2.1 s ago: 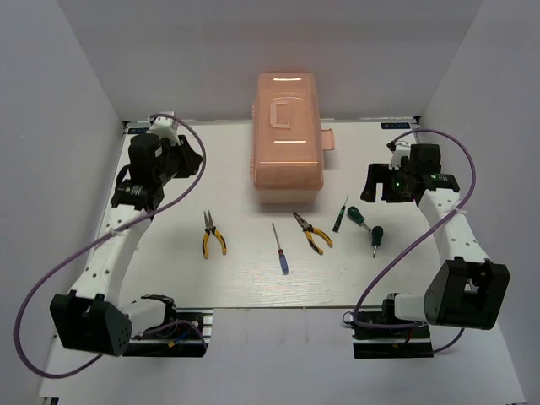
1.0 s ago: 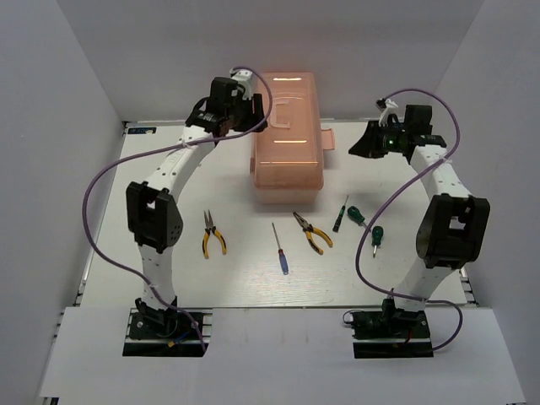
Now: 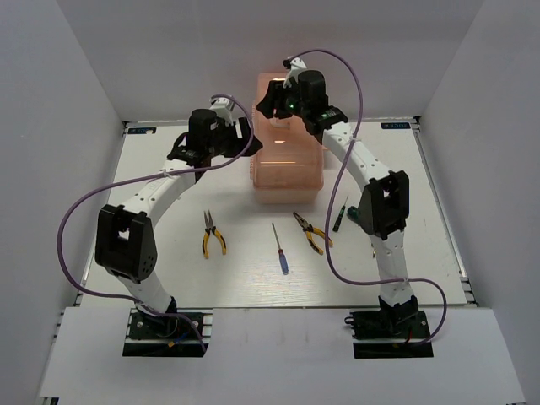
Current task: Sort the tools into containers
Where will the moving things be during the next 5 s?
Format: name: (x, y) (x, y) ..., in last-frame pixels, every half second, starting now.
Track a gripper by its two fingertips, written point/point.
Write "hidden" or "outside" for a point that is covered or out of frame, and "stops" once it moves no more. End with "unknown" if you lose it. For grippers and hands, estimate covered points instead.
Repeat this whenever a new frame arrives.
robot's left gripper: (243, 145)/(261, 144) (246, 143)/(264, 143) (248, 143)/(266, 144) (240, 134)/(258, 135) (243, 102)/(253, 102) (257, 101)/(267, 97) (262, 104)/(270, 97) (264, 108)/(271, 100) (265, 108)/(271, 100) (268, 108)/(273, 101) (270, 111)/(274, 103)
robot's right gripper: (259, 106)/(272, 104) (265, 113)/(279, 112) (264, 115)/(277, 117) (266, 112)/(277, 116) stops

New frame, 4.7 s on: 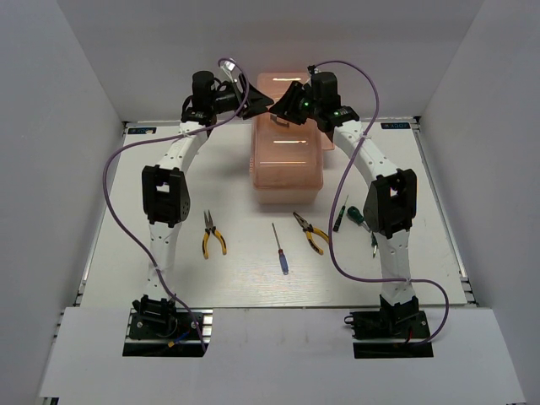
robot's right gripper: (269, 110)/(276, 114) (269, 110)/(276, 114) (266, 110)/(276, 116) (270, 110)/(279, 115) (269, 109)/(277, 115) (270, 112)/(279, 117) (269, 111)/(277, 117) (272, 108)/(278, 113) (272, 108)/(280, 116) (292, 109)/(300, 114) (319, 114)/(327, 120)

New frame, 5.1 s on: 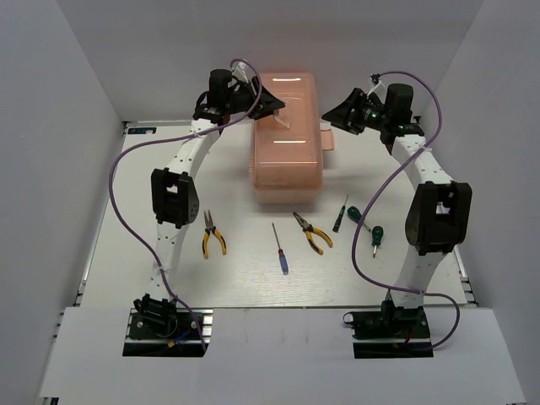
pink plastic toolbox: (288, 138) (288, 138) (288, 138) (287, 137) (286, 136) (284, 136) (278, 141) (272, 146) stops
robot's left gripper: (279, 112)/(284, 107) (280, 113)/(282, 112) (280, 111)/(282, 110) (281, 111)/(282, 110) (279, 113)/(280, 112) (237, 106)/(238, 105) (206, 131)/(207, 130) (171, 133)/(184, 121) (183, 134)/(183, 134) (199, 233)/(213, 230) (204, 249)/(221, 246)
robot's right gripper: (323, 116)/(331, 122) (331, 119)/(340, 125) (333, 132)/(346, 138) (327, 147)/(335, 152) (329, 145)/(329, 146) (340, 147)/(341, 148) (343, 147)/(344, 148) (353, 143)/(359, 149) (363, 151)/(363, 151) (361, 206)/(372, 200) (346, 227)/(355, 218)

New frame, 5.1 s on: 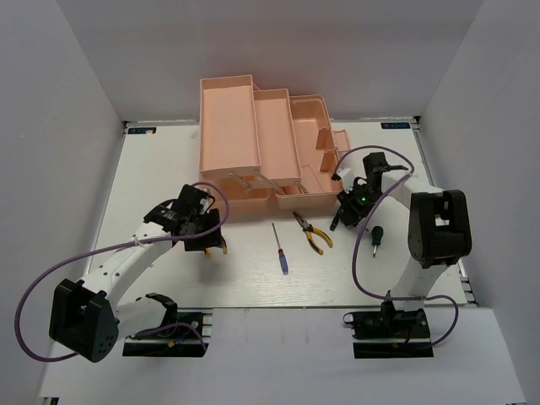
stubby green screwdriver: (356, 219) (363, 198) hidden hidden (305, 173) stops
stubby green screwdriver: (376, 240) (376, 240) (376, 240) (376, 240) (376, 240) (376, 232) hidden (321, 175) stops
robot's left gripper: (205, 248)/(222, 245) (236, 238)/(239, 238) (274, 226)/(286, 230) (315, 220)/(326, 228) (324, 220)/(337, 232) (310, 224)/(323, 234) (299, 231)/(314, 239) (305, 236)/(317, 240) (307, 240)/(316, 242) (308, 240)/(317, 242) (314, 235)/(325, 237)
robot's right gripper: (347, 223)/(352, 219) (355, 200)/(360, 194) (315, 175)/(324, 171) (358, 180)/(368, 175) (365, 243)/(385, 240) (374, 244)/(380, 243) (354, 179)/(360, 177) (307, 164)/(322, 157) (315, 164)/(331, 157) (318, 166)/(335, 160) (321, 167)/(338, 161)

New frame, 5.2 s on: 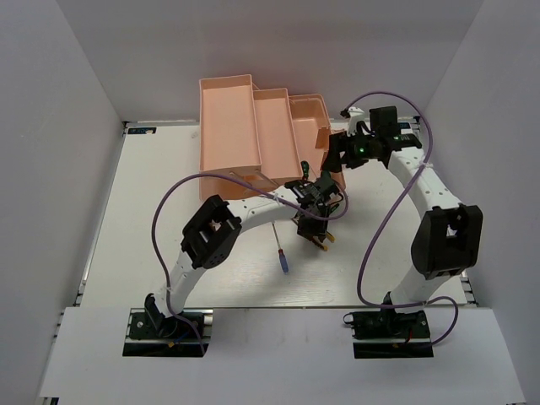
smaller yellow-handled pliers: hidden hidden hidden (213, 235) (213, 235) (215, 235) (219, 232) (222, 229) (257, 191) (280, 150) (280, 150)
stubby green screwdriver: (323, 175) (323, 177) (321, 180) (316, 187) stops
robot's left gripper: (312, 238)/(322, 240) (309, 238)/(319, 240) (298, 242)/(308, 243) (293, 244)/(303, 247) (281, 231)/(281, 231) (204, 264)/(222, 258) (196, 251)/(213, 245) (214, 236)/(214, 236) (249, 199)/(249, 199) (276, 152)/(276, 152) (267, 138)/(285, 141)
robot's right gripper: (323, 167)/(340, 161) (328, 168)/(345, 163) (331, 166)/(349, 163) (331, 170)/(348, 166) (333, 180)/(341, 177) (328, 204)/(333, 198) (329, 211)/(333, 205) (330, 212)/(334, 205) (330, 210)/(332, 208) (332, 217)/(337, 208) (329, 239)/(332, 227)

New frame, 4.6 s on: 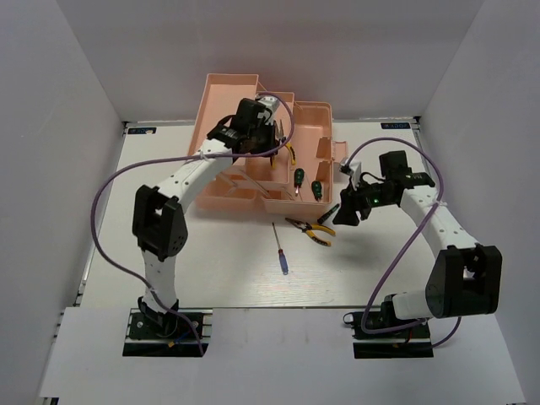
smaller yellow-handled pliers: (283, 144) (280, 151) (278, 155) stops
larger yellow-handled pliers: (311, 231) (310, 231) (309, 231) (308, 231) (308, 231) (308, 231) (308, 231) (309, 230) (309, 204) (302, 146) (283, 135)
robot's left gripper: (274, 151)/(276, 151) (266, 136)/(285, 140) (233, 191)/(253, 197) (232, 216)/(251, 221) (239, 221)/(257, 226) (246, 228)/(265, 234) (251, 229)/(270, 236) (253, 231)/(270, 237) (257, 241)/(268, 245) (259, 246)/(275, 252) (263, 249)/(280, 256)
robot's right gripper: (333, 221)/(338, 212) (325, 245)/(327, 232) (322, 254)/(326, 240) (319, 245)/(321, 233) (320, 250)/(322, 239) (317, 247)/(318, 236) (320, 241)/(323, 227) (321, 238)/(323, 233) (324, 241)/(324, 241) (308, 162)/(309, 161) (270, 119)/(271, 120)

